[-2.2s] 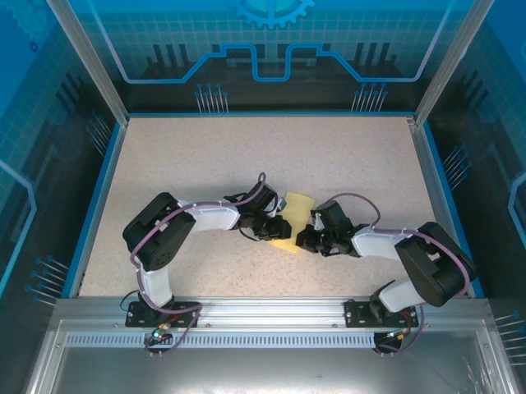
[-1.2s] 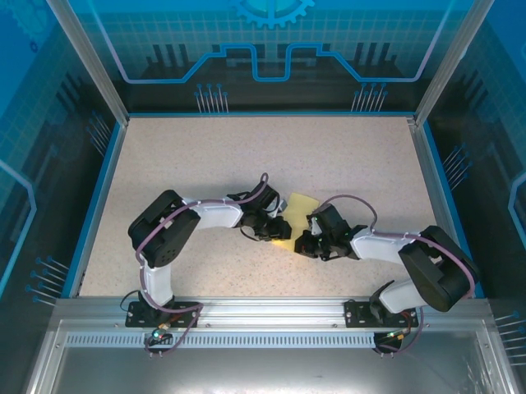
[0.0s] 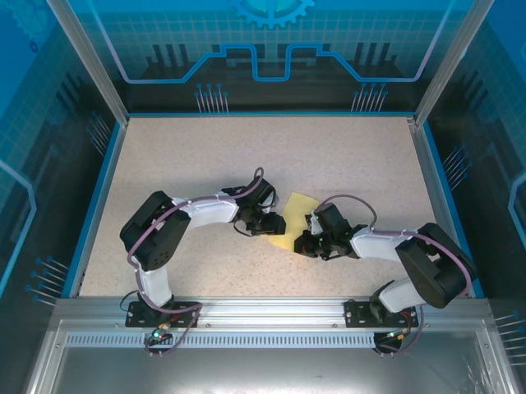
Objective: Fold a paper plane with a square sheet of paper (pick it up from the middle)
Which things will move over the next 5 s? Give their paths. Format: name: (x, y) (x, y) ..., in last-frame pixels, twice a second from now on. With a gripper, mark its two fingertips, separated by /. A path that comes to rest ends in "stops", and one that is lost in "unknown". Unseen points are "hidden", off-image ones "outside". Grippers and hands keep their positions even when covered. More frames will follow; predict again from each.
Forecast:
robot's left gripper: (270, 233)/(282, 233) (269, 233)/(282, 233) (271, 233)/(283, 233) (270, 226)/(283, 227) (269, 227)/(282, 228) (273, 228)/(285, 229) (276, 223)/(288, 223) (279, 224)/(289, 223) (276, 225)/(285, 225) (274, 233)/(277, 232) (274, 234)/(274, 234)

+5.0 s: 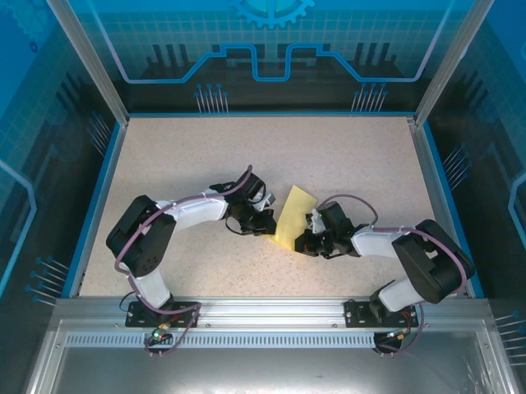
robot's left gripper: (274, 234)/(274, 234) (276, 231)/(276, 231) (279, 229)/(279, 229) (285, 227)/(285, 227) (288, 228)/(289, 228) (291, 226)/(292, 226) (293, 226)/(294, 226) stops
robot's right gripper: (294, 248)/(294, 248) (298, 239)/(298, 239) (298, 232)/(298, 232) (298, 233)/(298, 233) (300, 224)/(300, 224) (301, 226)/(301, 226) (301, 226)/(301, 226) (304, 219)/(304, 219) stops

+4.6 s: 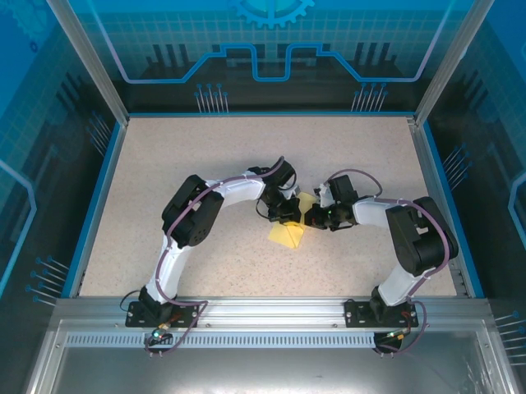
robot's left gripper: (297, 225)/(298, 225) (297, 226)/(297, 226) (298, 226)/(299, 226) (298, 226)/(300, 226) (298, 226)/(302, 225) (295, 223)/(304, 221) (288, 210)/(297, 208) (291, 221)/(295, 220) (288, 223)/(290, 223) stops
robot's right gripper: (305, 222)/(305, 222) (305, 223)/(305, 223) (306, 219)/(306, 219) (300, 236)/(300, 236) (299, 240)/(299, 240) (299, 238)/(299, 238) (299, 238)/(299, 238) (298, 238)/(298, 238) (299, 238)/(299, 238) (296, 236)/(296, 236) (291, 238)/(291, 238)

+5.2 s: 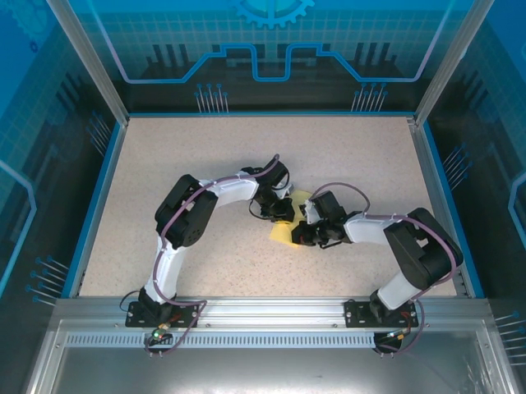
robot's left gripper: (287, 223)/(290, 223) (287, 223)/(290, 223) (288, 223)/(290, 223) (288, 223)/(290, 223) (287, 222)/(290, 222) (277, 207)/(280, 207) (286, 209)/(289, 209) (288, 227)/(291, 226) stops
robot's right gripper: (292, 240)/(292, 240) (296, 246)/(296, 246) (290, 231)/(290, 231) (289, 237)/(289, 237) (293, 240)/(293, 240) (293, 242)/(293, 242) (293, 244)/(293, 244) (293, 245)/(293, 245) (298, 249)/(298, 249) (299, 231)/(299, 231) (301, 224)/(301, 224)

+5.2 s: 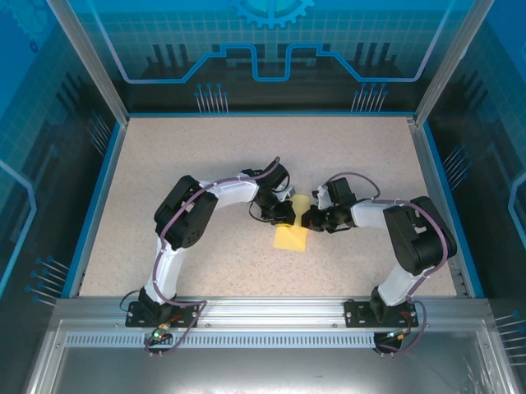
robot's left gripper: (288, 226)/(291, 226) (288, 226)/(291, 226) (289, 225)/(292, 225) (288, 218)/(292, 218) (280, 210)/(289, 210) (282, 223)/(291, 223) (281, 226)/(291, 226) (278, 228)/(288, 227) (277, 228)/(288, 227) (277, 227)/(286, 226) (280, 224)/(286, 223)
robot's right gripper: (301, 224)/(301, 224) (308, 227)/(308, 227) (296, 232)/(296, 232) (299, 240)/(299, 240) stops

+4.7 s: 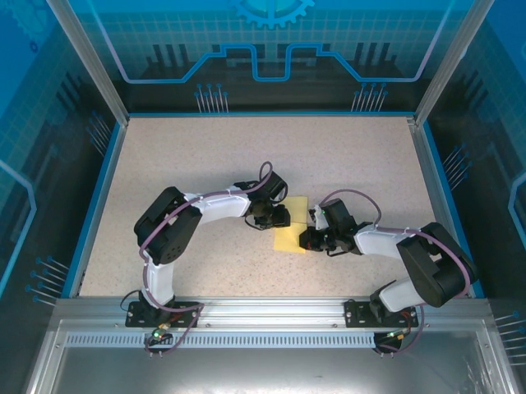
yellow folded paper: (291, 224) (291, 224) (292, 224) (291, 221) (290, 220) (290, 221) (292, 217) (292, 210) (294, 207) stops
robot's left gripper: (278, 226)/(285, 225) (280, 224)/(285, 224) (282, 223)/(282, 223) (287, 217)/(287, 217) (284, 214)/(284, 214) (285, 214)/(285, 214) (288, 210)/(289, 209) (289, 193)/(290, 193) (290, 184)/(291, 184) (288, 189)/(288, 189) (284, 194)/(284, 194)
robot's right gripper: (300, 243)/(300, 243) (300, 243)/(300, 243) (302, 244)/(302, 244) (293, 235)/(300, 233) (290, 231)/(301, 226) (296, 237)/(307, 233) (311, 228)/(325, 231) (308, 209)/(317, 220) (306, 198)/(309, 211) (306, 187)/(306, 201) (305, 189)/(305, 200)

